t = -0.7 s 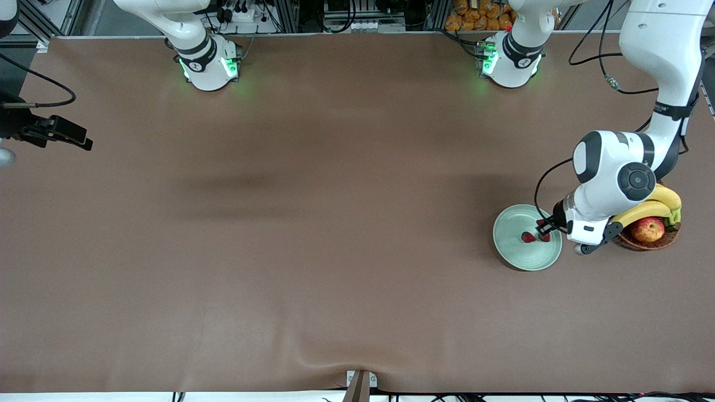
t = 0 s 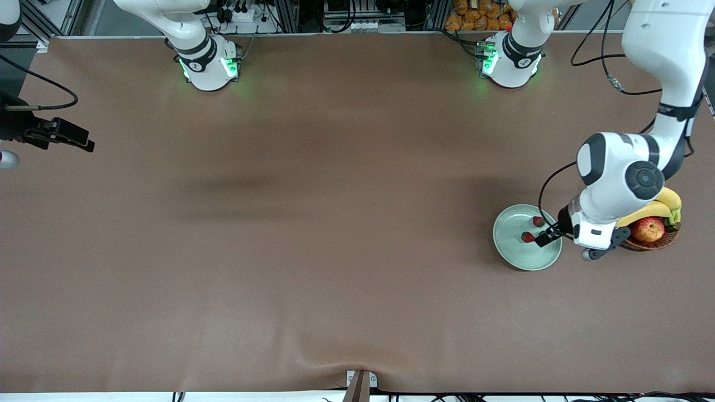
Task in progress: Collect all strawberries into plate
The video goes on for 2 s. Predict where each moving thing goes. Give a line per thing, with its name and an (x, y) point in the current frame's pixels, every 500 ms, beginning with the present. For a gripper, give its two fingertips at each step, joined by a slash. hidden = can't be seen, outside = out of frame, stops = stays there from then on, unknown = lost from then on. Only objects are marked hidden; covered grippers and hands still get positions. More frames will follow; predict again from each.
robot's left gripper: (539, 242)/(559, 228) (577, 237)/(606, 217) (590, 216)/(629, 201) (595, 181)/(639, 168) (605, 164)/(652, 155)

